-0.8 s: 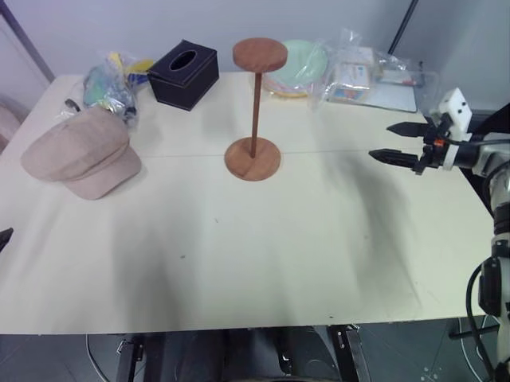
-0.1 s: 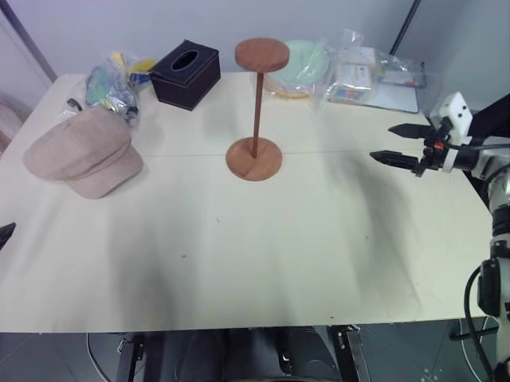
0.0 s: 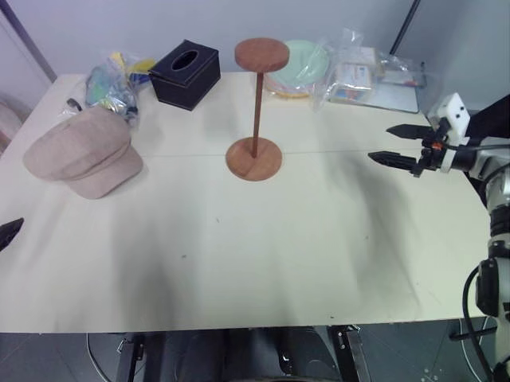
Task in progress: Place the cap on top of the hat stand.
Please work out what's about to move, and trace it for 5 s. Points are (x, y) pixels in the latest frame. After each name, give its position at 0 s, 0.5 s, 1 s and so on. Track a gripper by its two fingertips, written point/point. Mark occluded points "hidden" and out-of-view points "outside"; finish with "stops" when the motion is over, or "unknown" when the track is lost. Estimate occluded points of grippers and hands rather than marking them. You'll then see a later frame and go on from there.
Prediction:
beige newsboy cap: (84, 151) (84, 151) (93, 148) (94, 148) (175, 96) (276, 31) (280, 76) (275, 88) (269, 89) (265, 87) (255, 83)
left gripper: (0, 196)/(24, 218) (76, 164)/(89, 192) (106, 163)/(113, 190) (110, 168)/(114, 181) (171, 113)/(172, 122) (246, 44)/(244, 51) (252, 98)/(249, 104) (227, 106)/(240, 140) (172, 129)/(189, 166) (156, 127)/(171, 162) (151, 120)/(166, 153)
right gripper: (386, 130)/(367, 154) (358, 122)/(357, 164) (350, 81)/(358, 133) (347, 72)/(355, 124) (380, 73)/(376, 118) (422, 75)/(404, 112) (429, 91)/(403, 125) (408, 109)/(375, 142) (343, 131)/(313, 168) (296, 129)/(282, 151) (268, 115)/(269, 133)

